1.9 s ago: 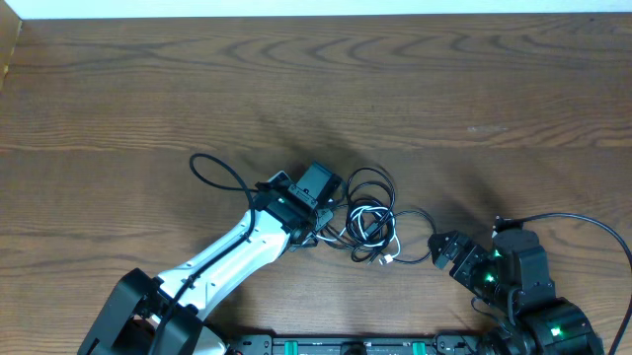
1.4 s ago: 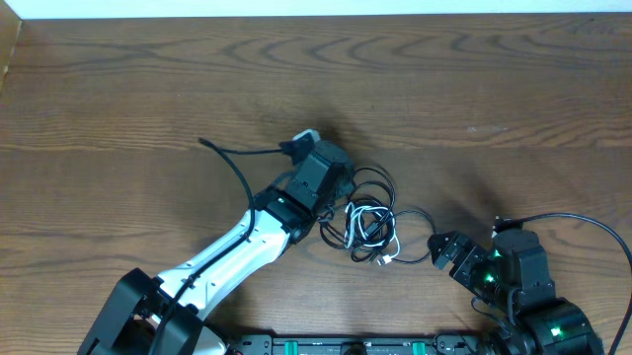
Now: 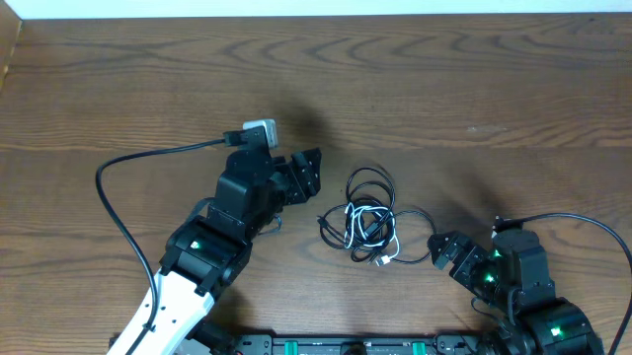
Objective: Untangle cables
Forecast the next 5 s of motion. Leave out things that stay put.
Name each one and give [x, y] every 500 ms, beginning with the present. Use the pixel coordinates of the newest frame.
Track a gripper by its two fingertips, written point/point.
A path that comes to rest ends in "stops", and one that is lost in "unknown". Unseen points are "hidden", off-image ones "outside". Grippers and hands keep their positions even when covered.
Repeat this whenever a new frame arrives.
black cable: [372, 220] [372, 220] [372, 220] [372, 220] [372, 220] [363, 217] [356, 217] [352, 218] [348, 221] [343, 225] [362, 212]
white cable: [370, 227] [370, 227] [370, 227] [370, 227] [370, 227] [362, 224] [354, 225] [349, 227] [346, 229] [342, 232] [365, 225]
robot's left gripper: [287, 159]/[320, 153] [294, 184]/[336, 175] [303, 216]/[344, 208] [335, 230]/[370, 228] [335, 224]/[337, 224] [321, 185]/[322, 185] [294, 228]/[296, 228] [279, 238]/[281, 236] [263, 236]/[290, 210] [247, 217]/[272, 189] [253, 210]/[280, 185]
robot's right gripper: [431, 239]/[464, 264] [431, 239]/[464, 264] [465, 227]/[502, 257] [431, 225]/[462, 249] [427, 240]/[456, 263] [408, 230]/[435, 237] [401, 230]/[426, 239] [361, 219]/[381, 221] [321, 238]/[342, 238] [317, 228]/[317, 228] [344, 214]/[344, 214]

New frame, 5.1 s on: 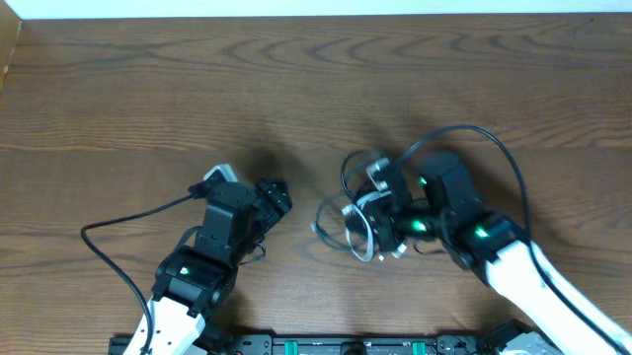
black cable: [367, 209] [427, 209] [387, 199] [367, 223] [367, 223] [367, 223] [367, 223] [376, 233] [370, 223] [367, 227] [374, 231]
white cable: [370, 223] [423, 219] [389, 214] [373, 236] [373, 236] [373, 236] [374, 238] [379, 248] [363, 240] [369, 236] [380, 239]
robot's left gripper: [261, 204]/[287, 181] [295, 198]/[321, 185] [303, 203]/[331, 194] [304, 205]/[332, 195] [305, 207]/[333, 195] [305, 207]/[333, 195] [296, 202]/[325, 189] [292, 200]/[322, 187] [290, 204]/[321, 191] [330, 181]/[355, 183] [337, 184]/[357, 203]
robot's right gripper: [351, 228]/[351, 228] [419, 210]/[419, 210] [371, 216]/[381, 208] [379, 203]/[417, 198] [381, 221]/[404, 227] [382, 229]/[401, 233] [352, 214]/[373, 214] [357, 236]/[375, 242] [349, 222]/[349, 222] [356, 234]/[356, 234] [377, 235]/[377, 235]

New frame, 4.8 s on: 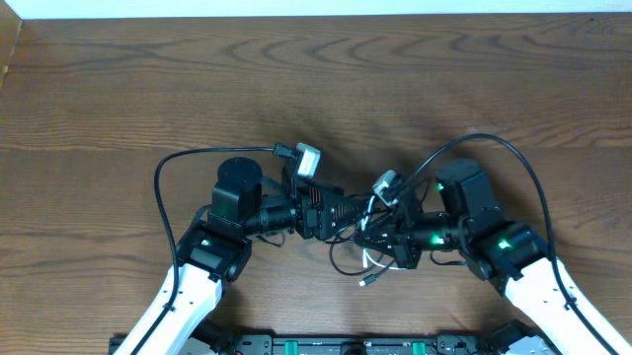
black cable: [367, 229] [383, 235] [396, 240] [382, 234] [319, 210] [307, 200] [308, 202] [308, 203] [310, 198] [313, 195] [320, 198]
white cable: [374, 235] [389, 245] [401, 253] [388, 248] [340, 228] [320, 209] [322, 213] [322, 215] [314, 213] [312, 212] [320, 215]
robot's left gripper: [345, 193]/[365, 207] [336, 184]/[354, 209] [357, 199]/[384, 234] [347, 191]/[348, 192] [256, 179]/[258, 179] [277, 161]/[279, 160] [294, 169]/[295, 169] [294, 172]/[296, 172] [274, 193]/[275, 192] [244, 186]/[245, 185] [290, 189]/[292, 189]
robot's right gripper: [358, 237]/[358, 237] [384, 238]/[384, 238] [382, 246]/[382, 246] [382, 256]/[382, 256] [378, 268]/[378, 268] [416, 236]/[431, 235] [358, 204]/[375, 192] [309, 214]/[318, 204] [359, 196]/[359, 196] [438, 175]/[439, 175] [342, 194]/[354, 186]

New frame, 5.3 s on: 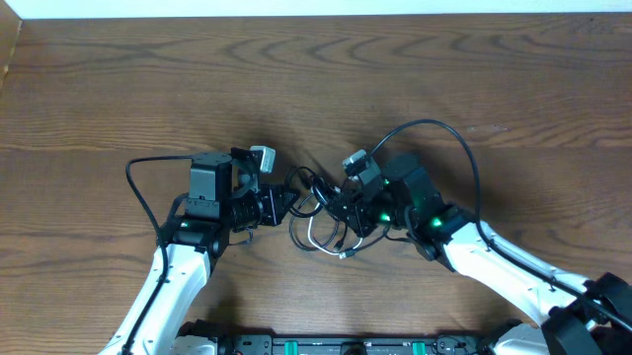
black cable: [327, 204] [323, 205] [323, 211] [325, 210] [326, 211] [326, 212] [325, 212] [335, 210] [355, 211] [375, 212] [398, 213]
white cable: [329, 221] [329, 223] [331, 221] [334, 224] [335, 225] [335, 223] [336, 225] [338, 229] [354, 234] [370, 239] [392, 239]
robot's left gripper: [298, 192]/[299, 192] [282, 194]/[313, 190] [228, 230]/[269, 208] [304, 206]/[331, 182] [323, 237]/[340, 218] [302, 244]/[326, 214] [311, 241]/[321, 223] [318, 212]/[319, 211] [342, 213]/[344, 214] [376, 220]/[378, 220] [406, 230]/[407, 232]
robot's right gripper: [328, 206]/[333, 203] [329, 223]/[352, 211] [410, 214]/[459, 214] [424, 211]/[473, 218] [428, 216]/[479, 224] [430, 217]/[480, 226] [427, 226]/[478, 233] [413, 231]/[460, 240] [400, 231]/[431, 232] [395, 227]/[415, 226] [426, 228]/[447, 230]

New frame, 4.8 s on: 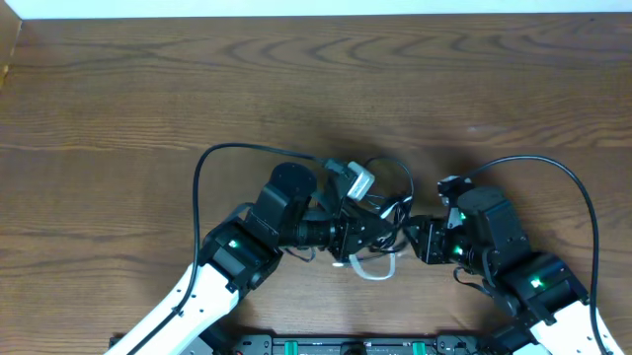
black cable: [387, 213] [415, 214] [400, 191] [397, 193] [399, 197] [393, 196] [398, 208] [391, 215] [394, 214] [397, 212] [401, 212]
white cable: [380, 242] [410, 235] [393, 208] [389, 203] [391, 205] [386, 205] [388, 202] [395, 205] [401, 199] [408, 194] [414, 190]
robot's left gripper: [392, 227]/[393, 228] [406, 239]/[406, 241] [387, 210]/[388, 212] [386, 200]/[387, 202] [395, 213]/[396, 215] [396, 213]/[396, 215] [397, 214]/[397, 216] [380, 184]/[381, 186] [293, 127]/[295, 127] [288, 140]/[299, 138] [317, 173]/[344, 178]
robot's right gripper: [408, 226]/[425, 227] [451, 225]/[476, 231] [440, 234]/[480, 238] [438, 230]/[459, 229] [423, 201]/[433, 204] [404, 186]/[415, 194] [400, 201]/[403, 204] [431, 231]/[431, 231] [509, 244]/[509, 244] [447, 204]/[447, 204] [425, 190]/[425, 190]

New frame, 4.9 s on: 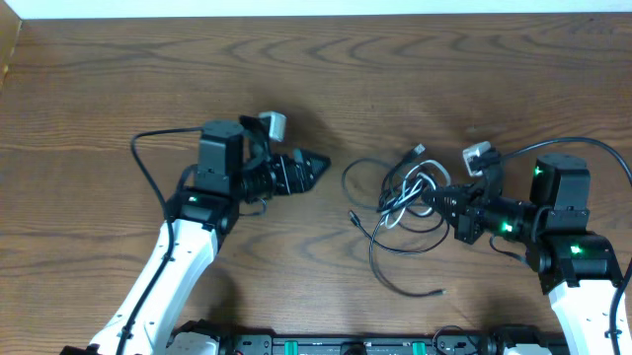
black cable: [399, 211] [409, 216] [419, 220] [426, 223] [424, 222] [418, 218] [407, 212] [394, 205] [363, 188] [353, 183] [367, 194]
white cable: [413, 189] [419, 194] [425, 198] [427, 197] [427, 194] [427, 191] [424, 191] [410, 194] [378, 182] [372, 177] [390, 187]
robot's left gripper: [304, 164]/[332, 164] [355, 195]/[387, 218] [376, 174]/[404, 197] [386, 193]/[413, 219] [392, 201]/[420, 232] [407, 199]/[420, 212] [390, 171]/[392, 172] [354, 154]/[357, 155] [309, 148]/[312, 148] [307, 139]/[309, 139] [357, 167]/[359, 168]
robot's right gripper: [424, 193]/[424, 193] [429, 189]/[429, 189] [429, 194]/[429, 194] [429, 194]/[429, 194] [430, 194]/[430, 194] [430, 195]/[430, 195] [456, 219]/[456, 219] [467, 227]/[467, 227] [456, 219]/[456, 219] [453, 197]/[494, 220] [413, 197]/[442, 186]

